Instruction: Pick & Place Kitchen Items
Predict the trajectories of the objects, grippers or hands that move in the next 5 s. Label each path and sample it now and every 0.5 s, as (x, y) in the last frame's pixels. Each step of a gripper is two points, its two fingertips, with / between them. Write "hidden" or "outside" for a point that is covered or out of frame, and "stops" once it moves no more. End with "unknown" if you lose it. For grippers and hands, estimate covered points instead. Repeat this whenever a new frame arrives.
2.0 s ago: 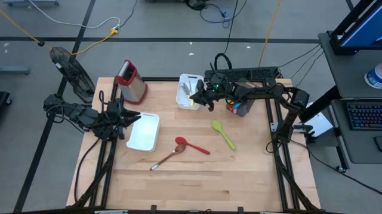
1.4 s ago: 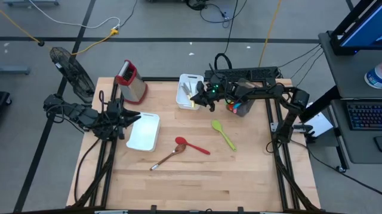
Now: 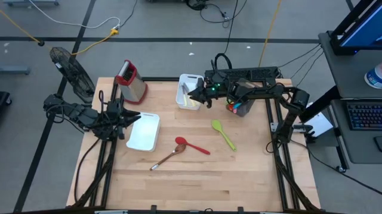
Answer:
robot's right gripper: (188, 95)/(190, 98) (183, 100)/(183, 100) (184, 115)/(184, 115) (196, 135)/(196, 135) (215, 141)/(215, 141) (223, 139)/(223, 138) (224, 142)/(227, 135) (224, 143)/(228, 137) (224, 143)/(227, 137) (233, 142)/(235, 140) (229, 144)/(230, 143)

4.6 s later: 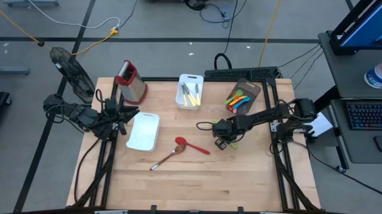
green spoon: (224, 134) (217, 137) (209, 137) (202, 131) (195, 124) (190, 121) (190, 120) (190, 122) stops
robot's left gripper: (139, 108)/(140, 111) (140, 108)/(140, 111) (140, 108)/(141, 111) (141, 113)/(142, 116) (154, 117)/(154, 121) (172, 118)/(171, 126) (184, 121)/(183, 127) (194, 120)/(193, 127) (195, 121)/(195, 127) (200, 123)/(200, 127) (200, 127)/(200, 127)
robot's right gripper: (234, 142)/(235, 141) (226, 146)/(227, 146) (205, 143)/(206, 143) (192, 129)/(192, 129) (191, 126)/(191, 126) (191, 128)/(191, 128) (191, 128)/(191, 128) (191, 130)/(191, 129) stops

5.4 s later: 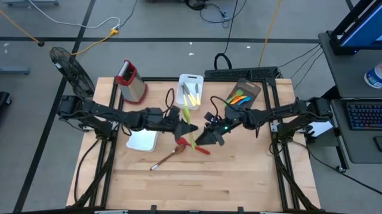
green spoon: (189, 127) (171, 127) (151, 135) (139, 138) (139, 134) (143, 134) (143, 135) (143, 134) (143, 137) stops
robot's left gripper: (198, 129)/(198, 129) (179, 128)/(180, 128) (156, 138)/(157, 138) (143, 143)/(143, 143) (141, 138)/(142, 138) (142, 141)/(142, 141) (142, 139)/(142, 139) (140, 137)/(142, 137) (139, 136)/(144, 138) (138, 136)/(145, 137) (141, 124)/(147, 124)

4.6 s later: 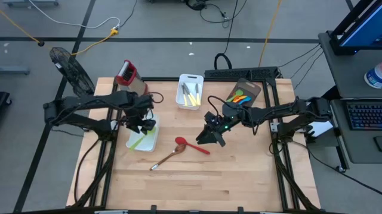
robot's left gripper: (138, 134)/(145, 136) (143, 119)/(148, 120) (141, 105)/(143, 108) (133, 100)/(134, 105) (127, 101)/(127, 107) stops
robot's right gripper: (198, 143)/(197, 140) (197, 140)/(196, 137) (193, 133)/(192, 130) (191, 134)/(191, 129) (195, 140)/(195, 135) (194, 148)/(194, 143) (194, 150)/(194, 142) (191, 150)/(191, 142) (196, 152)/(197, 145) (205, 148)/(205, 147) (204, 144)/(204, 144)

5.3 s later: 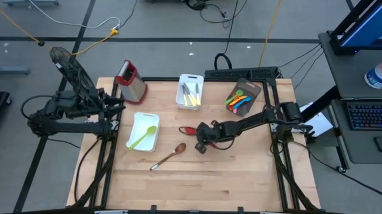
red spoon: (201, 137) (186, 130) (175, 115) (176, 111) (177, 108) (177, 106) (177, 104) (176, 104) (177, 105) (169, 107) (157, 115)
robot's left gripper: (125, 100)/(126, 107) (132, 103)/(133, 109) (147, 108)/(147, 114) (167, 112)/(166, 119) (176, 114)/(174, 121) (185, 115)/(182, 121) (185, 115)/(184, 119) (185, 116)/(184, 117) (185, 117)/(184, 118) (177, 116)/(176, 117) (161, 123)/(161, 124)
robot's right gripper: (201, 139)/(202, 138) (187, 131)/(188, 130) (175, 115)/(175, 115) (177, 111)/(177, 111) (179, 109)/(178, 109) (179, 107)/(178, 107) (178, 104)/(178, 104) (177, 103)/(177, 103) stops

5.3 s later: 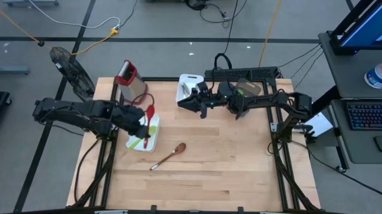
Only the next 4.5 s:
red spoon: (149, 125) (132, 141) (136, 137) (139, 134) (142, 132) stops
robot's left gripper: (150, 135)/(151, 136) (129, 151)/(130, 152) (133, 151)/(134, 151) (134, 145)/(136, 146) (133, 139)/(137, 140) (124, 135)/(130, 139) (133, 118)/(138, 121) (159, 119)/(162, 124) (165, 141)/(167, 148) (168, 149)/(171, 156)
robot's right gripper: (179, 104)/(178, 103) (181, 106)/(180, 105) (182, 109)/(181, 108) (183, 111)/(182, 110) (182, 111)/(182, 110) (183, 112)/(182, 111) (191, 110)/(190, 109) (216, 107)/(215, 106) (229, 106)/(229, 105) (230, 106)/(230, 105)

